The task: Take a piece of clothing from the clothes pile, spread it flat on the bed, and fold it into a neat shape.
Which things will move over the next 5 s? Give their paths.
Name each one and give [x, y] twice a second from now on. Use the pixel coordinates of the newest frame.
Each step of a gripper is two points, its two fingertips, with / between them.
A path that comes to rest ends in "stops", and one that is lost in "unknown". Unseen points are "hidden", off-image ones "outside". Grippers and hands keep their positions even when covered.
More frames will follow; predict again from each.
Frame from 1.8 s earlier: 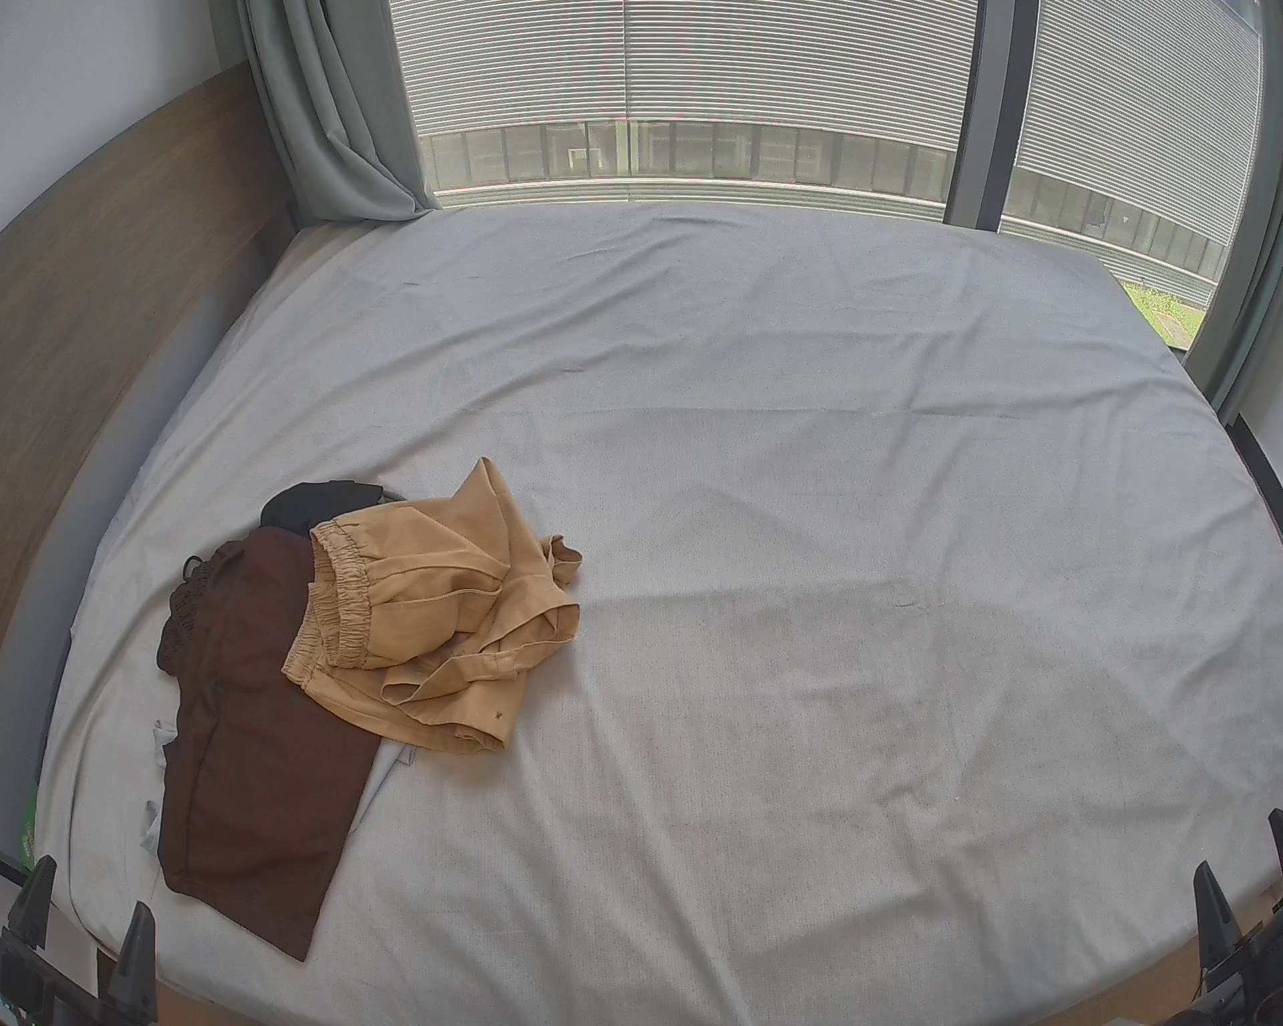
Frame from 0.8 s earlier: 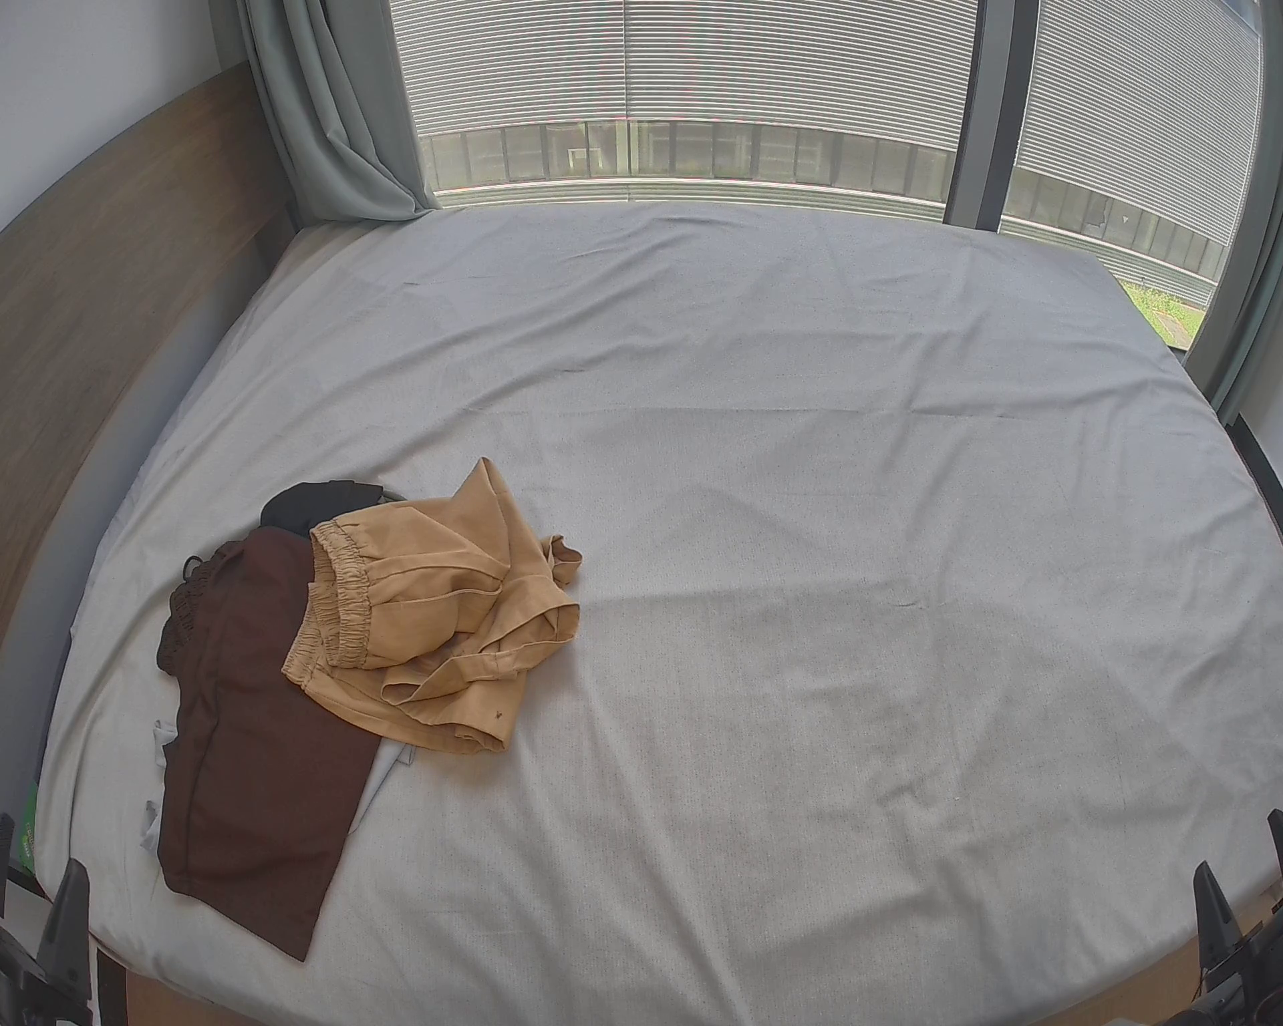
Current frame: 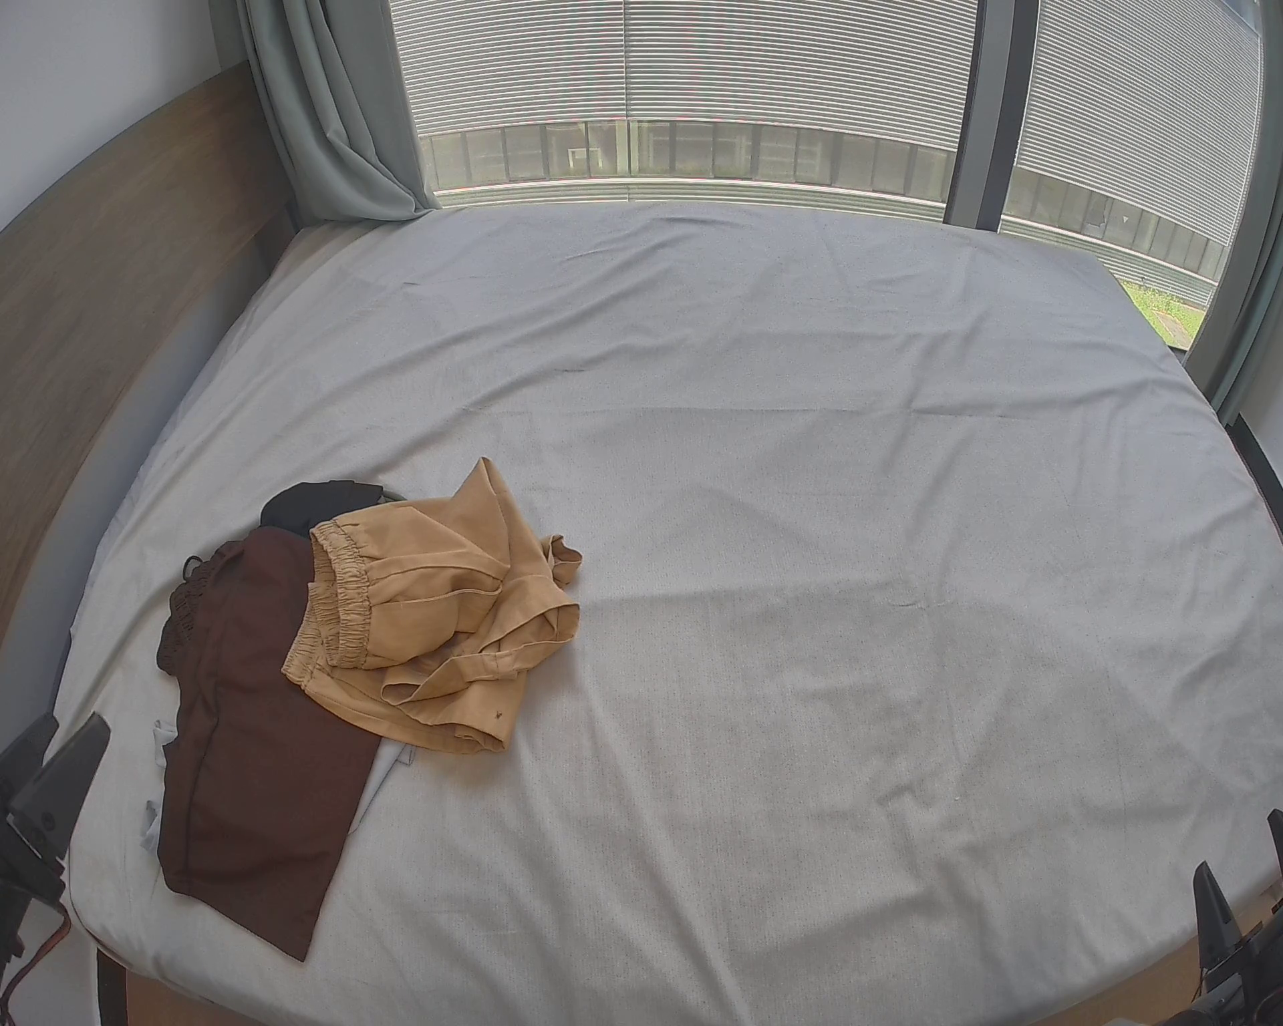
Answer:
robot's left gripper: [56, 720]/[103, 725] [123, 695]/[181, 689] [180, 681]/[238, 675] [212, 652]/[269, 637] [252, 610]/[310, 596] [290, 610]/[348, 593] [317, 600]/[377, 592] [350, 589]/[409, 583] [375, 587]/[434, 581] [405, 589]/[412, 589] [395, 578]/[398, 577]

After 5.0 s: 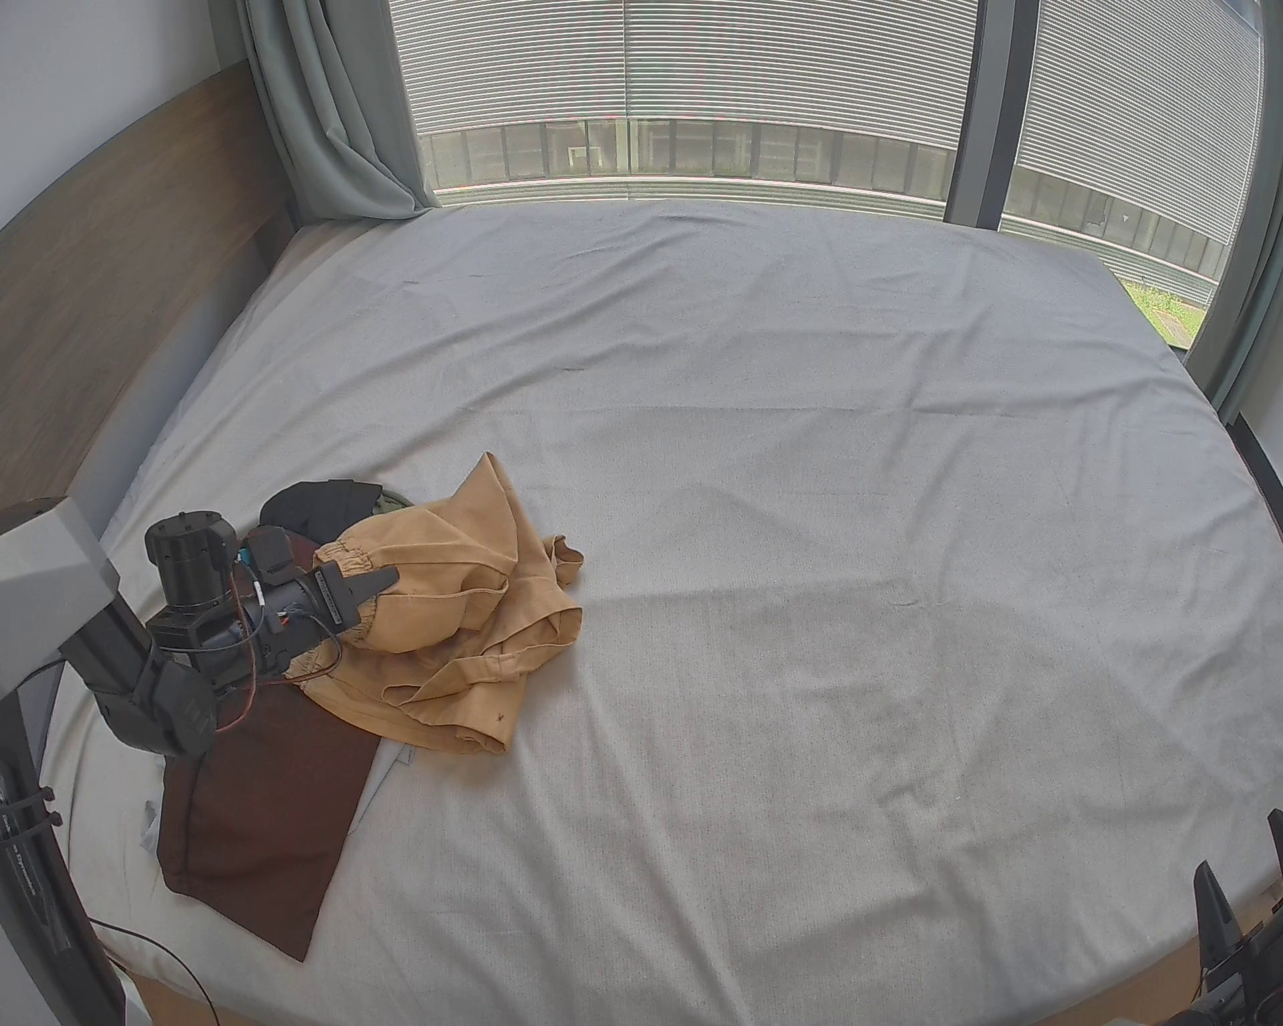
tan drawstring shorts: [439, 615] [444, 615] [447, 612] [452, 606] [460, 604] [469, 603] [478, 602] [491, 601] [521, 598] [551, 595] [605, 604]
robot's left gripper: [395, 578]/[398, 577] [384, 572]/[387, 571] [385, 566]/[388, 564] [397, 524]/[399, 520] [426, 472]/[428, 467] [460, 453]/[462, 447] [483, 436]/[485, 431] [514, 430]/[516, 424] [547, 422]/[550, 416] [621, 402]/[624, 396] [715, 416]/[719, 410]

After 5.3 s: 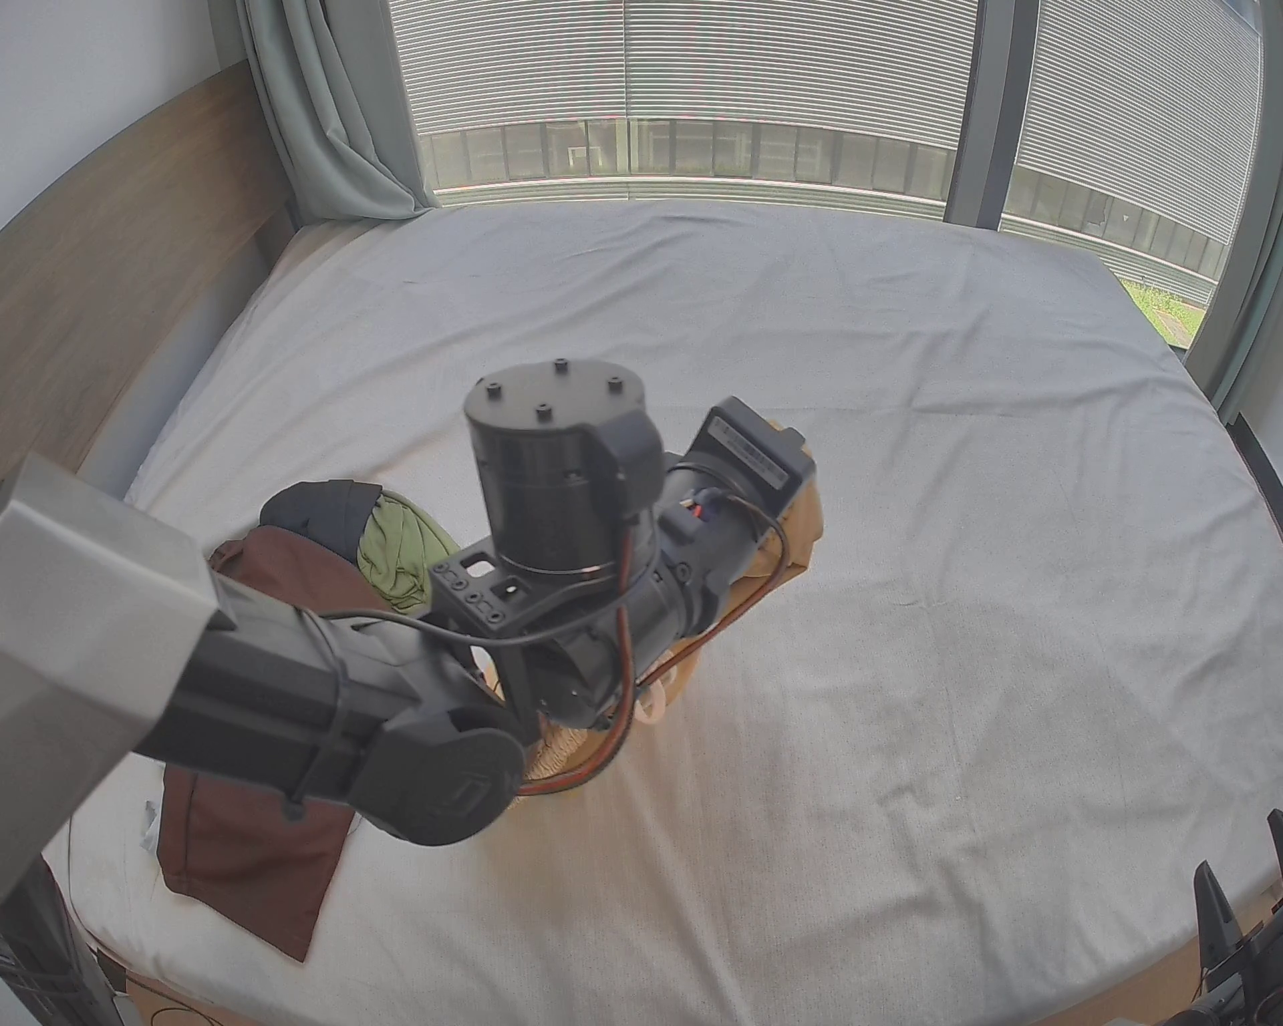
tan drawstring shorts: [658, 619] [746, 648] [834, 640] [900, 580] [795, 650] [747, 671] [732, 675] [720, 680] [708, 685] [706, 701] [706, 708]
robot's left gripper: [793, 450]/[798, 443] [908, 458]/[913, 452] [1007, 338]/[1012, 330] [969, 216]/[972, 206] [781, 431]/[785, 423] [653, 496]/[658, 491] [583, 535]/[587, 533] [539, 545]/[543, 544] [497, 546]/[501, 546] [492, 605]/[496, 607] [493, 624]/[497, 626]

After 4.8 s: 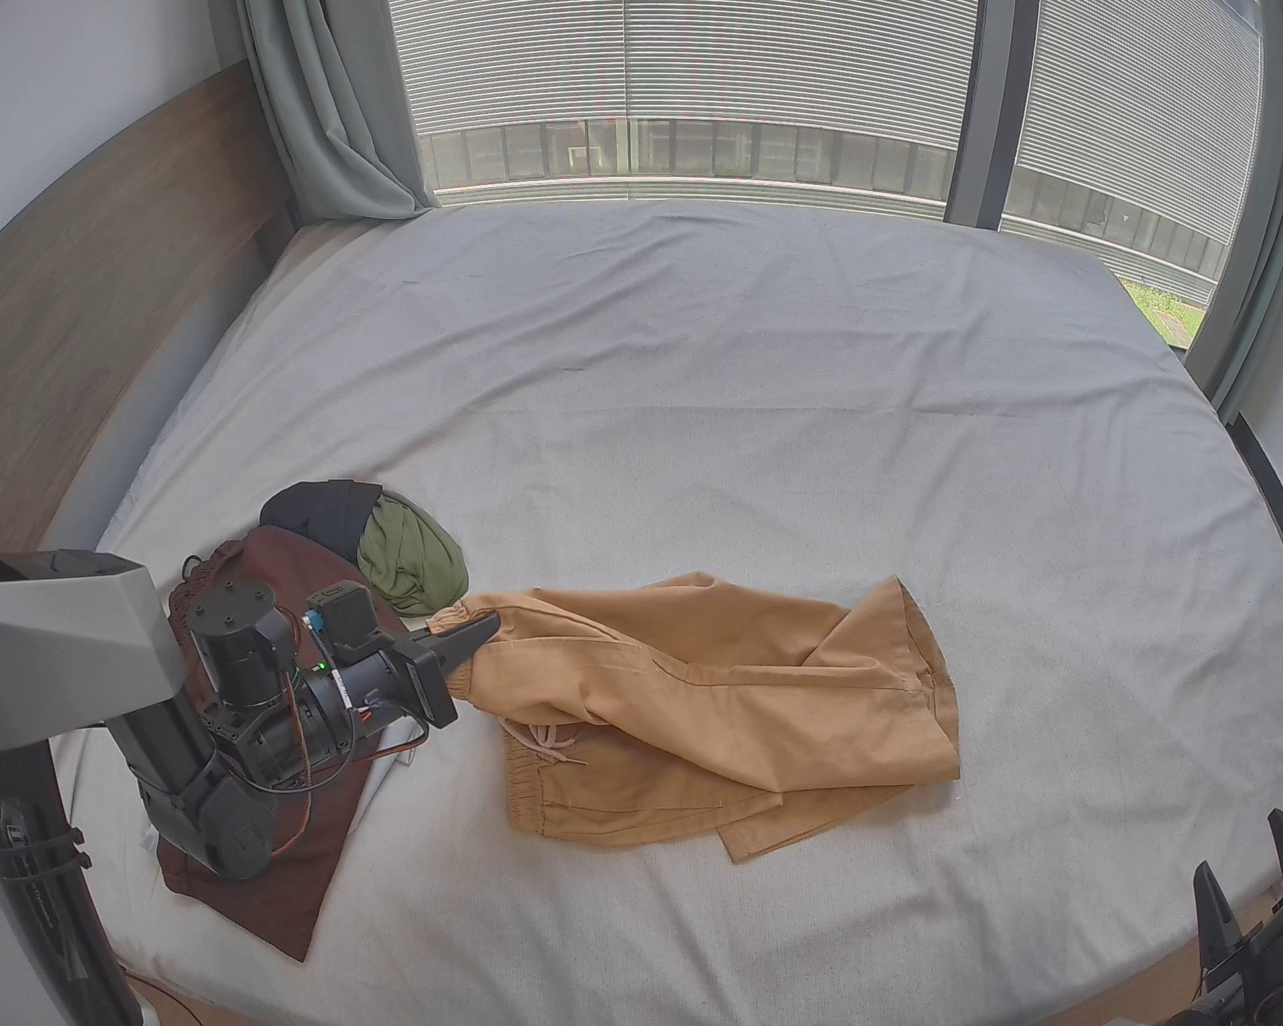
robot's right gripper: [1204, 863]/[1273, 812] [1203, 863]/[1273, 812] [1241, 829]/outside [1268, 751]/outside [1224, 712]/[1279, 681] [1157, 724]/[1210, 687] [1107, 723]/[1156, 688] [1062, 680]/[1106, 646] [1006, 655]/[1046, 634] [971, 664]/[1011, 651] [931, 670]/[970, 665]

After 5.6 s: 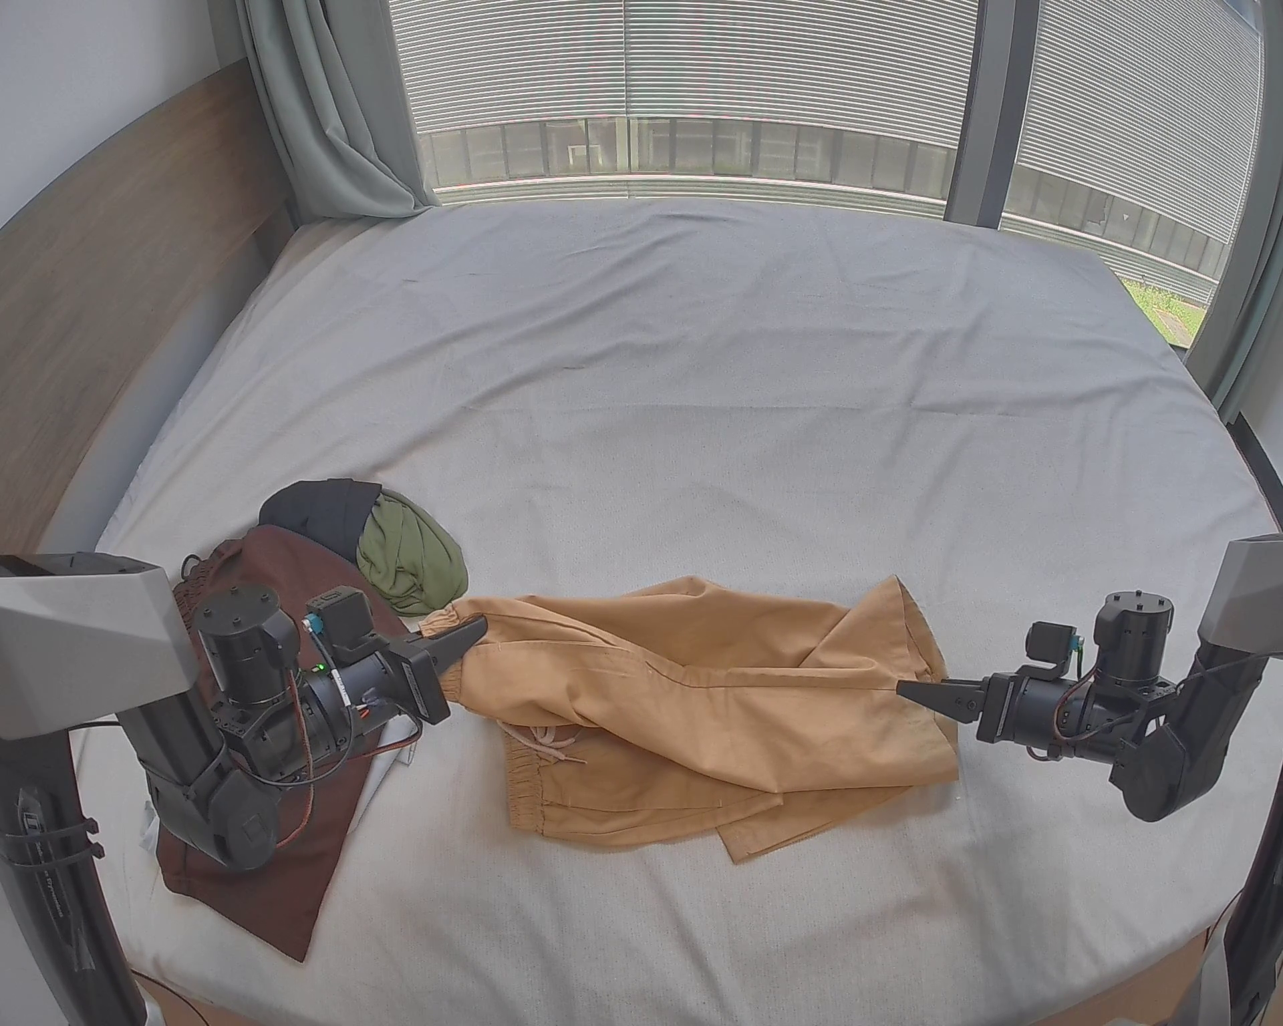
robot's right gripper: [901, 683]/[943, 681] [888, 695]/[934, 694] [865, 682]/[910, 683] [867, 688]/[909, 687] [901, 684]/[906, 684] [924, 670]/[925, 670] [940, 666]/[941, 667] [904, 667]/[928, 667] [870, 679]/[898, 678] [860, 679]/[876, 678] [873, 668]/[874, 668]

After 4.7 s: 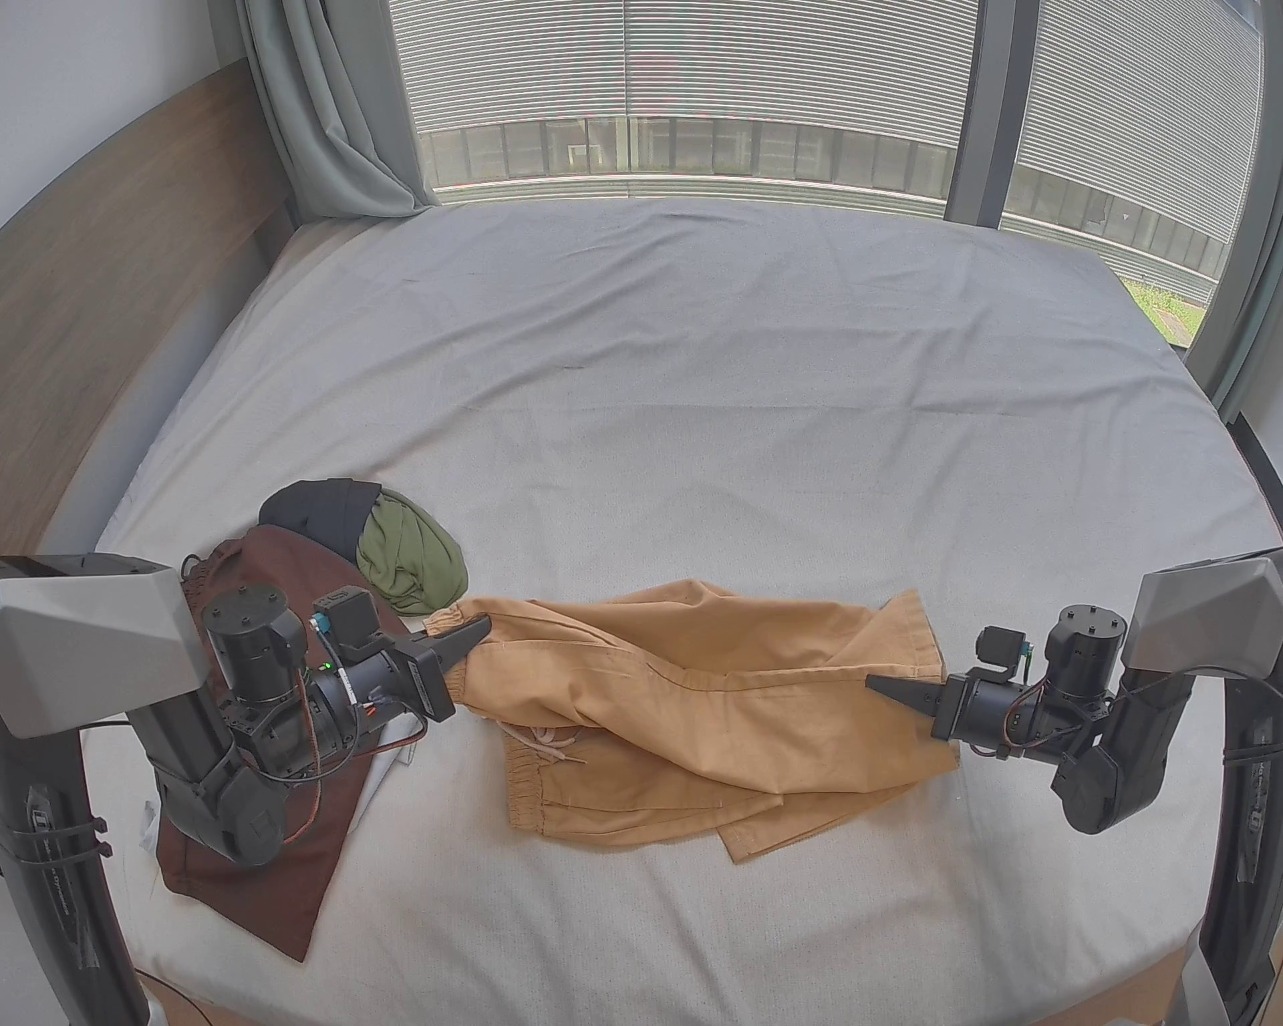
tan drawstring shorts: [706, 709] [702, 697] [699, 684] [696, 671] [692, 653] [688, 637] [684, 625] stops
robot's left gripper: [485, 624]/[489, 625] [484, 615]/[488, 616] [480, 593]/[484, 594] [463, 536]/[467, 537] [448, 494]/[452, 495] [430, 465]/[433, 465] [420, 449]/[425, 450] [413, 448]/[417, 449] [408, 449]/[412, 450] stops
robot's right gripper: [869, 677]/[871, 677] [876, 658]/[877, 658] [883, 635]/[884, 635] [904, 589]/[905, 589] [916, 557]/[916, 557] [929, 532]/[930, 532] [940, 514]/[940, 514] [957, 499]/[958, 500] [974, 485]/[975, 485] stops

